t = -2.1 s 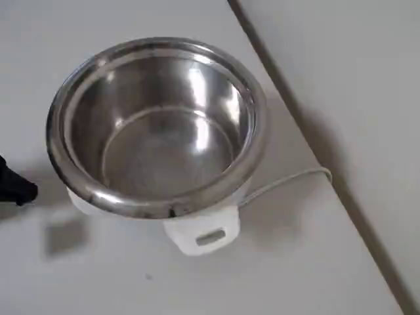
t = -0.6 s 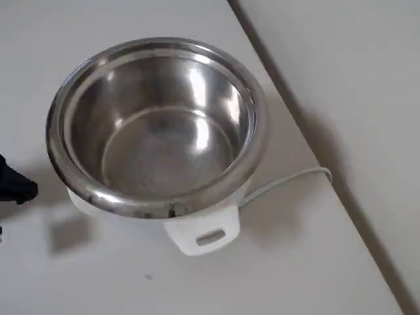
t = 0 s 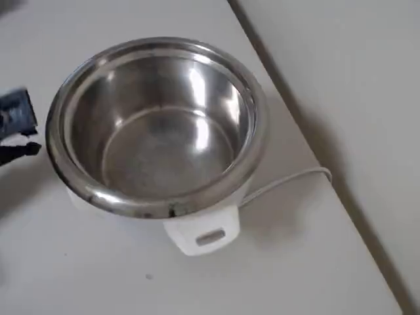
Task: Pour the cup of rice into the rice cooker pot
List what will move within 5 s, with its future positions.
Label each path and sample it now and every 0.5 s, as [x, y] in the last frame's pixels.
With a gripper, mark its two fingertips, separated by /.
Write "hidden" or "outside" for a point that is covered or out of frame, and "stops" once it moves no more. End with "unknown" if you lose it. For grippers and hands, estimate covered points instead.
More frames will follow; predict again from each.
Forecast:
clear plastic cup: hidden hidden hidden hidden hidden hidden hidden hidden [114, 17] [133, 22] [152, 28]
white rice: hidden hidden hidden hidden hidden hidden hidden hidden [113, 22] [132, 32] [152, 43]
black robot gripper: [40, 148]/[35, 132] [60, 126]/[45, 105] [88, 120]/[67, 95] [110, 116]/[87, 90] [121, 111]/[99, 86] [129, 102]/[109, 80] [131, 82]/[112, 62] [130, 50]/[107, 28] [133, 34]/[111, 7] [144, 40]/[129, 4] [154, 47]/[147, 2]

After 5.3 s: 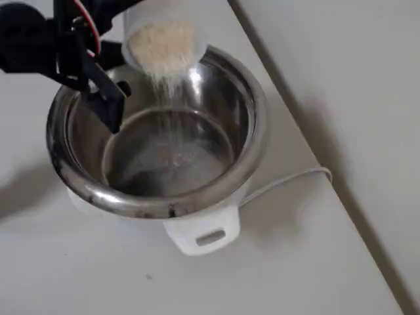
clear plastic cup: [163, 31] [165, 36] [168, 40] hidden hidden hidden hidden hidden hidden hidden hidden
white rice: [163, 49] [166, 96] [168, 143] [168, 153] stops
black robot gripper: [161, 51]/[157, 0] [170, 43]/[173, 4] [179, 34]/[189, 7] [171, 23]/[169, 5] [159, 10]/[140, 1] [148, 30]/[126, 19] [137, 58]/[116, 42] [126, 87]/[106, 66] [123, 99]/[101, 74] [117, 78]/[83, 53] [111, 49]/[60, 24]

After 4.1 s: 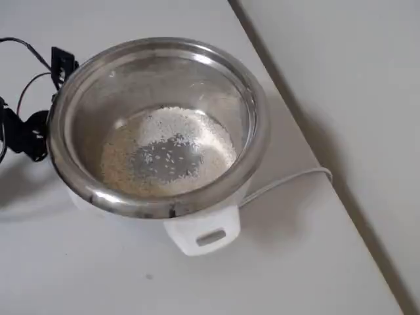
black robot gripper: [122, 102]/[100, 75] [116, 73]/[78, 47] [110, 43]/[56, 18] [73, 70]/[35, 34] [37, 96]/[15, 50] [16, 132]/[9, 98] [21, 168]/[21, 160] [28, 182]/[29, 175] [34, 196]/[37, 190] stops

